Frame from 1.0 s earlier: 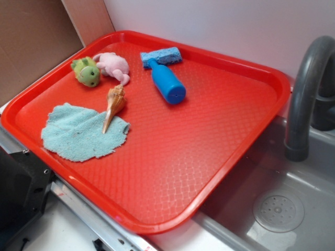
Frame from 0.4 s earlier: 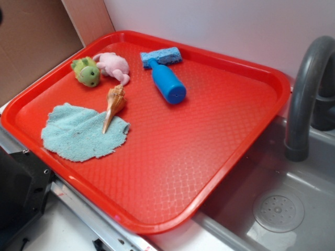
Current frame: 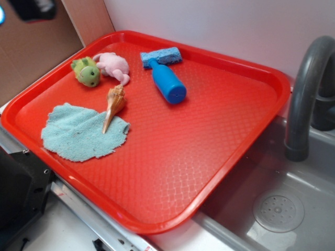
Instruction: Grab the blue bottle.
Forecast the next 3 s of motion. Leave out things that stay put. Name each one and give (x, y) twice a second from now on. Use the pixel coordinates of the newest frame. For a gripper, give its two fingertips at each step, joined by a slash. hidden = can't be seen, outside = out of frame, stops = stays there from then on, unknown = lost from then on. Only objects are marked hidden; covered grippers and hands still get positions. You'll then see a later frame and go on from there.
blue bottle: (167, 82) (167, 82) (167, 82) (167, 82) (167, 82) (156, 82) (126, 40)
robot's right gripper: (8, 22)/(51, 15) (83, 44)/(127, 27) (129, 66)/(168, 54) (145, 79)/(183, 69) (154, 89)/(187, 81) (150, 89)/(179, 87) (122, 45)/(150, 52)

